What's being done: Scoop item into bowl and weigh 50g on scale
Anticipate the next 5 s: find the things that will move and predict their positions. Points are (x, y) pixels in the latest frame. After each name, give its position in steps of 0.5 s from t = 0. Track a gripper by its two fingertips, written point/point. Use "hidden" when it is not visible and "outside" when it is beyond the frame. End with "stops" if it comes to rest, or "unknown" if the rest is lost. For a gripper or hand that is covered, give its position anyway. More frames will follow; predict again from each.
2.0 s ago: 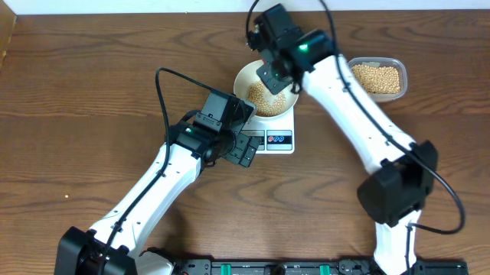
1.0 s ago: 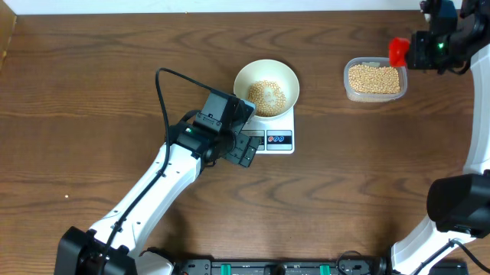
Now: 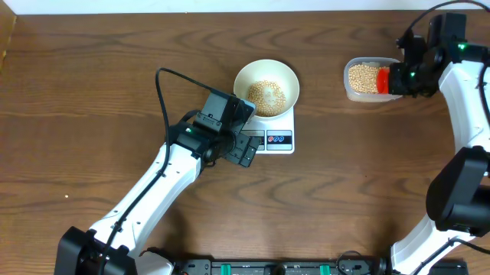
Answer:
red plastic scoop: (387, 80) (390, 78) (384, 79) (374, 78) (375, 76) (386, 75) (387, 69) (349, 55) (296, 49) (282, 64) (276, 75)
robot's right gripper: (391, 85)/(391, 85) (397, 83)/(397, 83) (384, 87)/(384, 87) (370, 84)/(370, 84) (385, 80)/(385, 80) (391, 82)/(391, 82) (404, 75)/(404, 75) (359, 61)/(359, 61) (308, 57)/(308, 57) (295, 69)/(295, 69) (291, 77)/(291, 77)

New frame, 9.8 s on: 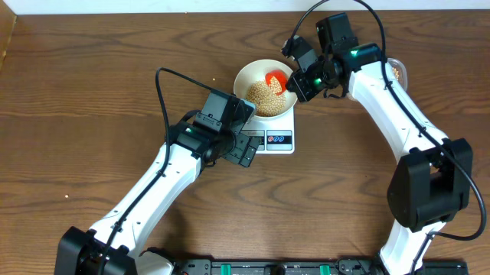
red plastic scoop: (279, 82) (279, 82) (283, 77) (285, 72) (283, 73) (281, 74) (275, 81) (274, 84) (274, 85) (276, 83) (279, 82)
robot's right gripper: (288, 86)/(288, 86) (288, 87)/(288, 87) (295, 81)/(295, 81) (300, 76)/(300, 76) (298, 76)/(298, 76) (294, 78)/(294, 78) (288, 84)/(288, 84) (287, 87)/(287, 87) (285, 88)/(285, 88) (288, 86)/(288, 86) (290, 86)/(290, 86)

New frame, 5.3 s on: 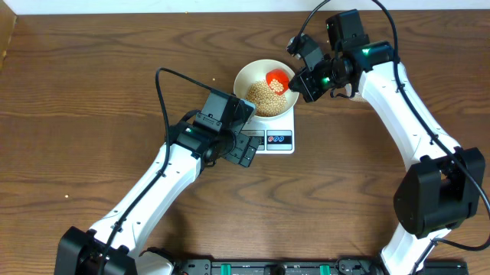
red plastic scoop: (280, 82) (281, 81) (282, 80) (283, 78) (282, 79) (279, 82) (280, 82) (279, 81) (277, 80) (289, 70) (304, 59)
robot's right gripper: (291, 86)/(291, 86) (291, 86)/(291, 86) (292, 85)/(292, 85) (295, 83)/(295, 83) (292, 84)/(292, 84) (289, 86)/(289, 86) (289, 88)/(289, 88) (289, 85)/(289, 85) (289, 86)/(289, 86) (299, 75)/(299, 75) (321, 63)/(321, 63)

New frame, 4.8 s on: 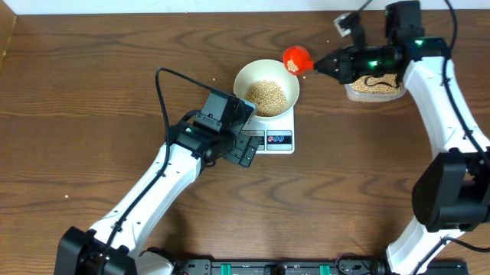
red plastic scoop: (300, 61) (311, 54) (310, 54) (404, 63) (392, 76) hidden (345, 31) (320, 49) (289, 72) (272, 87) (268, 91)
robot's right gripper: (316, 66)/(316, 66) (328, 61)/(328, 61) (328, 61)/(328, 61) (416, 71)/(416, 71) (395, 80)/(395, 80) (388, 74)/(388, 74) (357, 47)/(357, 47) (290, 66)/(290, 66) (286, 81)/(286, 81) (279, 94)/(279, 94) (278, 97)/(278, 97)

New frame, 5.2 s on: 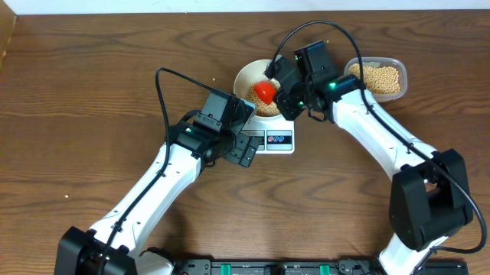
red plastic scoop: (267, 92) (261, 100) (263, 89) (266, 77) (266, 75) (269, 75) (274, 76) (277, 76) (274, 78) (269, 80) (266, 82)
robot's right gripper: (274, 100)/(274, 100) (268, 106)/(268, 106) (272, 98)/(272, 98) (280, 82)/(280, 82) (282, 80)/(282, 80) (286, 82)/(286, 82) (277, 88)/(277, 88) (282, 86)/(282, 86) (277, 90)/(277, 90) (274, 93)/(274, 93) (267, 96)/(267, 96)

